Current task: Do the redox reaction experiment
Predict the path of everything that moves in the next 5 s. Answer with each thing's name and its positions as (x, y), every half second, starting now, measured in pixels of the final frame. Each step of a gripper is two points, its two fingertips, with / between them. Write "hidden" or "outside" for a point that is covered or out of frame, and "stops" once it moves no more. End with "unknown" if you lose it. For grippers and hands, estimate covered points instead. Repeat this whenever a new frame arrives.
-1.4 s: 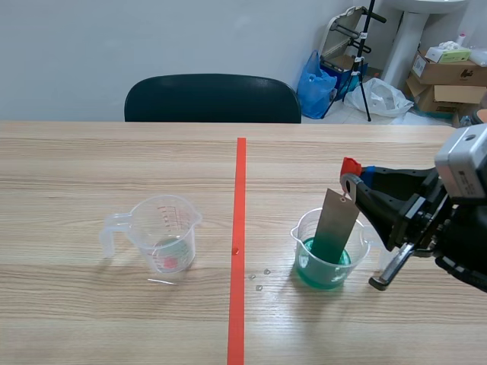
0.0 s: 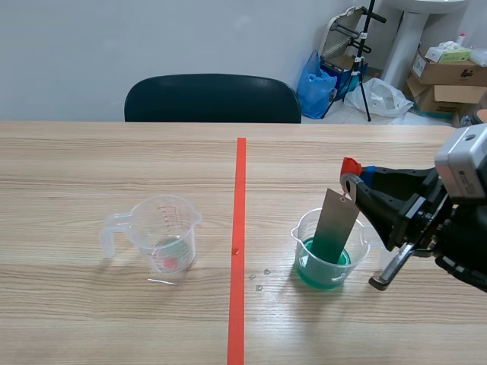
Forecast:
metal plate with red handle: (337, 217) (337, 217) (337, 217) (337, 217) (337, 217) (337, 217) (337, 217) (337, 215) (339, 205) (353, 187) (368, 167)
robot's right gripper: (351, 174)/(352, 173) (351, 174)/(352, 173) (351, 174)/(352, 173) (351, 174)/(352, 173) (351, 174)/(352, 173) (351, 174)/(352, 173) (351, 174)/(352, 173) (351, 174)/(352, 173) (364, 151)/(365, 150) (378, 133)/(379, 132) (394, 106)/(396, 104)

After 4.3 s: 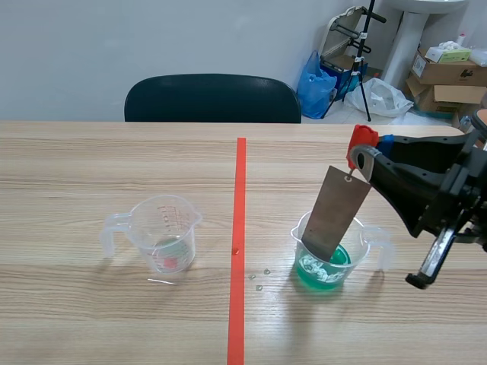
metal plate with red handle: (340, 198) (364, 174) (367, 158) (364, 150) (367, 146) (371, 142) stops
robot's right gripper: (364, 146)/(365, 145) (386, 123)/(387, 122) (396, 90)/(397, 89) (385, 81)/(387, 79) (395, 71)/(397, 70) stops

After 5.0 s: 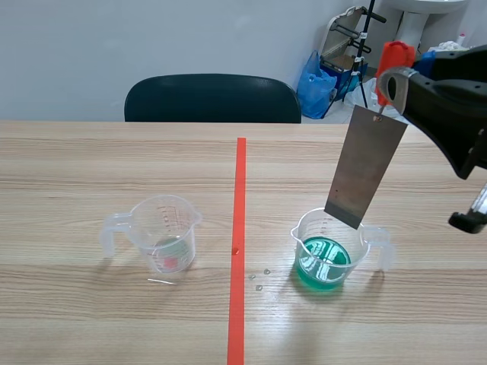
robot's left gripper: outside outside outside outside outside (152, 223)/(152, 223) (257, 204)/(257, 204) (299, 189)/(299, 189) (302, 187)/(302, 187) (287, 192)/(287, 192) (87, 202)/(87, 202)

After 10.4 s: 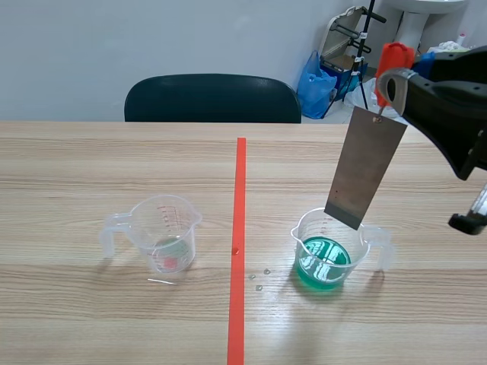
metal plate with red handle: (370, 144) (356, 161) (353, 176) (343, 195) (339, 217) (341, 213) stops
robot's right gripper: (394, 73)/(395, 72) (378, 93)/(379, 92) (370, 114)/(371, 113) (360, 141)/(361, 140) (351, 173)/(352, 172) (354, 168)/(355, 168) stops

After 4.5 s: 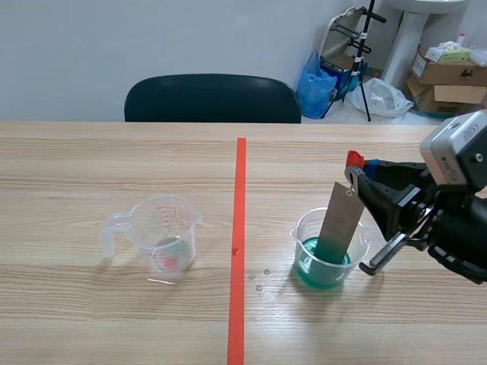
metal plate with red handle: (342, 212) (342, 212) (342, 212) (342, 212) (342, 212) (342, 212) (342, 212) (342, 212) (341, 212) (339, 213) (348, 186)
robot's right gripper: (354, 169)/(356, 168) (354, 169)/(356, 168) (354, 169)/(356, 168) (354, 169)/(356, 168) (354, 169)/(356, 168) (354, 169)/(356, 168) (354, 169)/(356, 168) (354, 169)/(355, 168) (354, 169)/(355, 168) (352, 167)/(353, 166) (365, 131)/(366, 130)

